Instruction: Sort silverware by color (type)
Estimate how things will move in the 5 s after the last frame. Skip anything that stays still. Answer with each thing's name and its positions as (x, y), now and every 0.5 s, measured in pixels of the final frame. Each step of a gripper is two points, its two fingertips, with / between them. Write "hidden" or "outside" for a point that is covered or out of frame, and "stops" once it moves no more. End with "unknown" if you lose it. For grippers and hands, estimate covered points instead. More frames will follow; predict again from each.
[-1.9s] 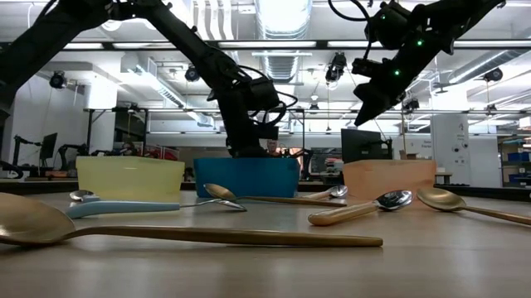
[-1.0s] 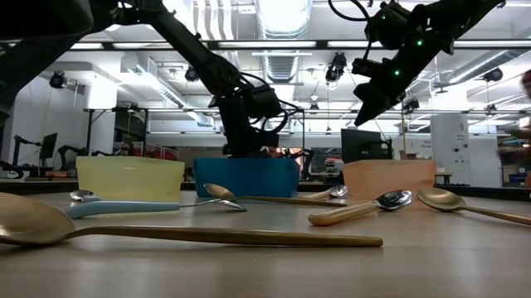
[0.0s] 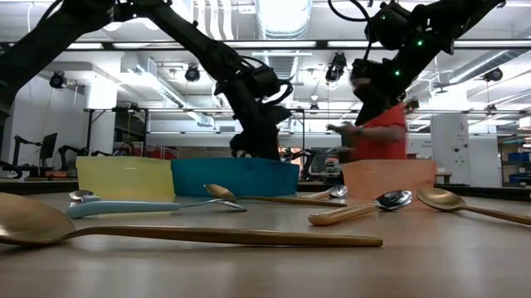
robot's left gripper: (277, 163)/(277, 163) (275, 166)/(275, 166) (277, 171)/(277, 171) (277, 171)/(277, 171) (275, 171)/(276, 171) (239, 172)/(240, 171) (233, 175)/(234, 175) (228, 181)/(234, 181) (227, 186)/(235, 188) (230, 190)/(238, 191) (233, 191)/(240, 192)

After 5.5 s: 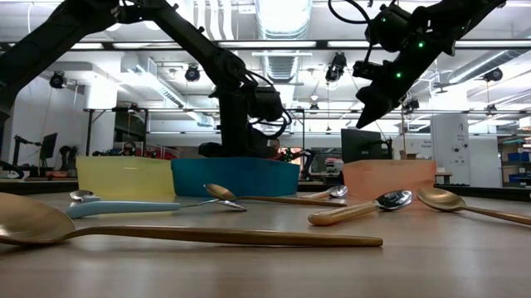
blue plastic container: (235, 178) (235, 178) (235, 178) (235, 178) (235, 178) (235, 178) (236, 178) (236, 178) (248, 178) (251, 178) (253, 178)
robot's left gripper: (236, 191)/(239, 192) (241, 189)/(243, 189) (246, 173)/(249, 173) (233, 133)/(233, 133) (221, 132)/(220, 131) (225, 157)/(224, 157) (242, 146)/(242, 146) (215, 158)/(214, 158) (264, 159)/(265, 159) (279, 147)/(280, 147) (275, 158)/(275, 159)

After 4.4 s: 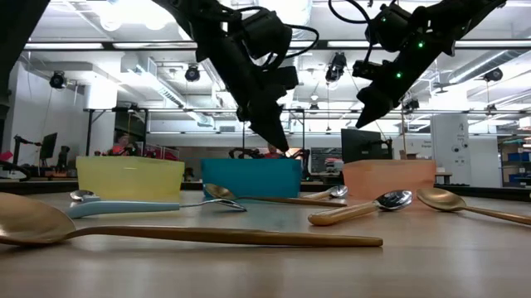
blue plastic container: (251, 178) (251, 178) (261, 178) stops
robot's left gripper: (284, 148)/(285, 148) (272, 157)/(272, 157) (287, 156)/(287, 156) (280, 143)/(280, 143) (234, 125)/(234, 125) (189, 120)/(189, 119) (136, 132)/(135, 132) (124, 131)/(123, 130) (132, 131)/(131, 130) (138, 130)/(137, 130) (142, 129)/(141, 129)
robot's right gripper: (357, 127)/(357, 127) (356, 127)/(356, 127) (356, 127)/(356, 127) (356, 127)/(356, 127) (350, 118)/(351, 118) (337, 109)/(337, 109) (328, 91)/(328, 92) (319, 75)/(319, 76) (309, 68)/(309, 68) (331, 120)/(331, 120) (368, 148)/(368, 148)

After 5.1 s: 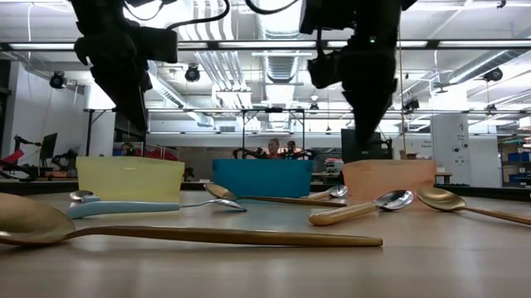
gold spoon: (267, 198) (267, 198) (263, 198) (258, 198) (255, 187) (256, 124) (260, 48) (243, 28) (234, 23) stops
robot's left gripper: (144, 130)/(143, 130) (145, 135)/(144, 135) (146, 134)/(145, 133) (156, 131)/(155, 131) (166, 121)/(165, 121) (190, 49)/(190, 48) (201, 24)/(201, 23) (218, 17)/(219, 15) (222, 14)/(223, 11) (222, 17)/(225, 10) (222, 11)/(225, 2)
robot's right gripper: (360, 149)/(360, 149) (297, 161)/(297, 161) (287, 197)/(288, 191) (285, 222)/(286, 220) (278, 198)/(278, 197) (272, 124)/(272, 124) (267, 52)/(267, 52) (244, 27)/(245, 27) (231, 20)/(231, 20) (231, 20)/(231, 20) (229, 27)/(229, 27)

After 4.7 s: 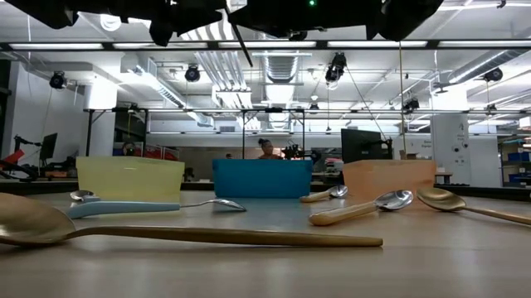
gold spoon: (233, 22) (231, 26) (222, 30) (194, 44) (188, 58) (193, 61) (199, 63) (197, 62) (223, 71) (249, 82) (247, 87)
robot's left gripper: (222, 16)/(226, 6) (220, 16)/(223, 11) (219, 18)/(222, 13) (221, 18)/(221, 18) (215, 42)/(215, 42) (219, 47)/(219, 47) (228, 45)/(228, 45) (228, 44)/(228, 44) (219, 59)/(221, 54) (206, 70)/(210, 68) (240, 67)/(247, 65)
robot's right gripper: (231, 20)/(231, 20) (233, 31)/(233, 31) (232, 30)/(232, 30) (232, 32)/(232, 32) (228, 31)/(228, 31) (219, 1)/(224, 10) (200, 6)/(207, 14) (205, 14)/(206, 14) (218, 26)/(218, 26) (259, 47)/(260, 47) (262, 51)/(263, 51)

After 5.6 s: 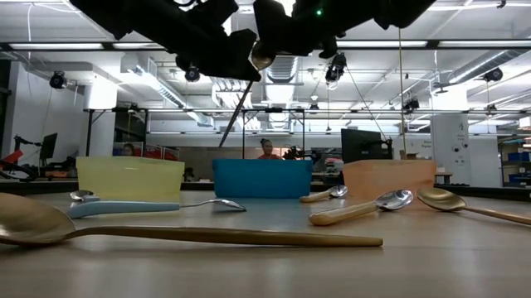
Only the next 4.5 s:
gold spoon: (247, 88) (241, 85) (238, 85) (226, 87) (179, 98) (142, 127) (123, 142) (118, 142) (119, 146) (121, 154)
robot's left gripper: (251, 77)/(258, 78) (254, 79)/(255, 79) (256, 80)/(256, 80) (242, 82)/(242, 82) (192, 98)/(192, 98) (158, 134)/(158, 134) (136, 150)/(136, 150) (138, 151)/(138, 151) (131, 159)/(131, 159) (132, 168)/(132, 168)
robot's right gripper: (262, 52)/(262, 52) (257, 49)/(257, 49) (255, 49)/(260, 51) (254, 41)/(265, 45) (271, 47)/(280, 47) (298, 76)/(305, 74) (311, 97)/(316, 94) (313, 102)/(318, 98) stops

